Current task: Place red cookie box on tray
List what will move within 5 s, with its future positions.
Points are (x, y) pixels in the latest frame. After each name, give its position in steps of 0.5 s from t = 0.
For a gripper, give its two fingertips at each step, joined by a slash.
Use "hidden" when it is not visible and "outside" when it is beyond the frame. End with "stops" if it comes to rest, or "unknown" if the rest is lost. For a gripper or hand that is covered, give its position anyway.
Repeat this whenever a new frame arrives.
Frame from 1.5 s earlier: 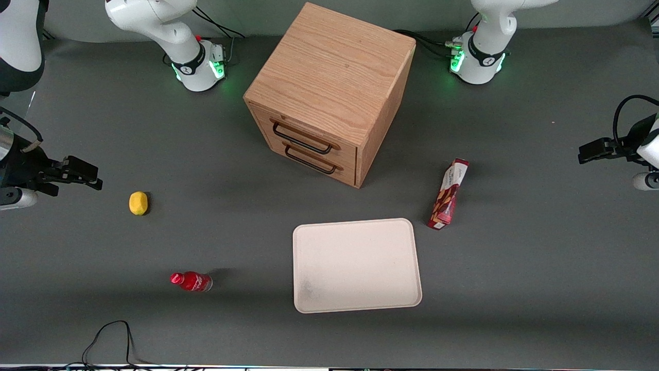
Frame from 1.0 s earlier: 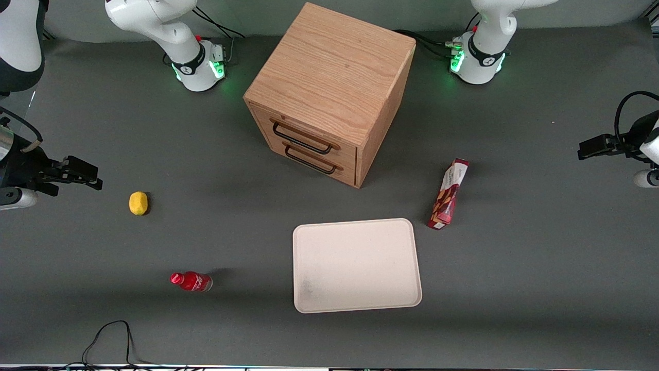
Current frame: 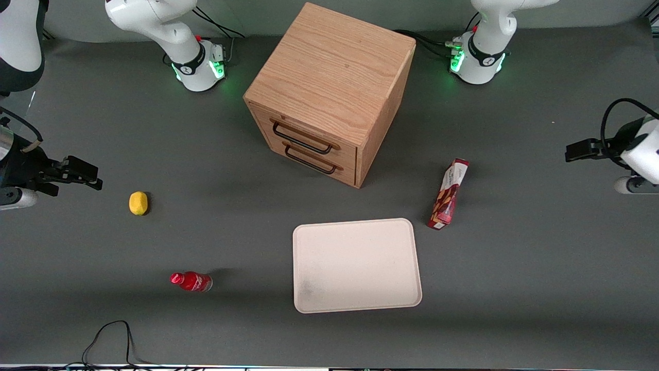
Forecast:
red cookie box: (448, 194) (448, 194) (448, 194) (448, 194) (448, 194) (448, 194) (448, 194) (448, 194) (448, 194) (453, 192) (467, 186)
gripper: (567, 158)/(609, 157) (521, 147)/(564, 149) (477, 138)/(518, 141) (471, 138)/(512, 142) (466, 150)/(505, 156) (461, 179)/(493, 188) (449, 188)/(478, 197) (436, 191)/(463, 200) (436, 193)/(458, 200) (445, 197)/(446, 197) (446, 198)/(447, 199)

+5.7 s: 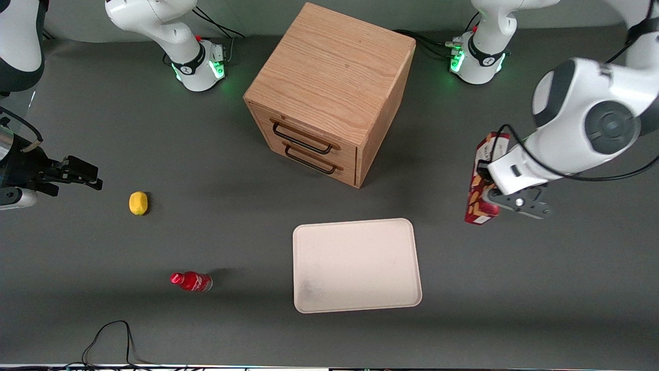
red cookie box: (487, 178) (515, 172) (488, 203) (442, 239) (419, 253) (405, 262) stops
gripper: (489, 181)/(490, 181) (519, 169)/(521, 170) (492, 211)/(494, 212) (427, 247)/(428, 247) (402, 260)/(404, 260) (407, 266)/(409, 266) (407, 268)/(410, 267) (395, 269)/(421, 267) (396, 269)/(425, 267) (428, 253)/(463, 252) (479, 203)/(517, 203)

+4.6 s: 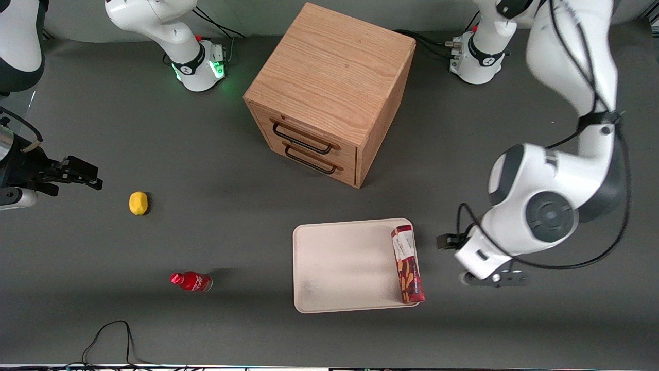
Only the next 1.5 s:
gripper: (445, 245)/(481, 245) (488, 189)/(528, 189) (546, 151)/(589, 150) (563, 149)/(607, 147)

